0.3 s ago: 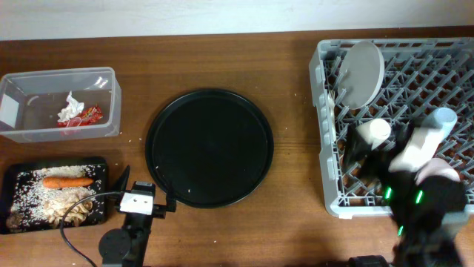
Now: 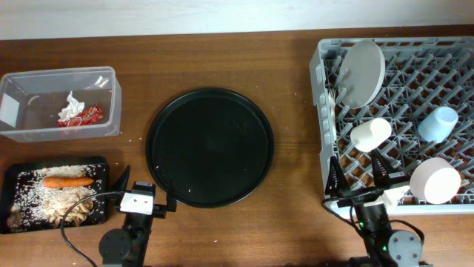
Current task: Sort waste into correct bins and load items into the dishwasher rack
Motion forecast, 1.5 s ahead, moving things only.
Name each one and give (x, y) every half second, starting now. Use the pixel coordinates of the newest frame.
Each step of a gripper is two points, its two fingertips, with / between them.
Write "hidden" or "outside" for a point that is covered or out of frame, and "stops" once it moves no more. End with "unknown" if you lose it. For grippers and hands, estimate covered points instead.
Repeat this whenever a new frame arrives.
robot's right gripper: (333, 157)/(372, 150) (325, 165)/(365, 156) (329, 163)/(367, 158) (329, 163)/(367, 158)

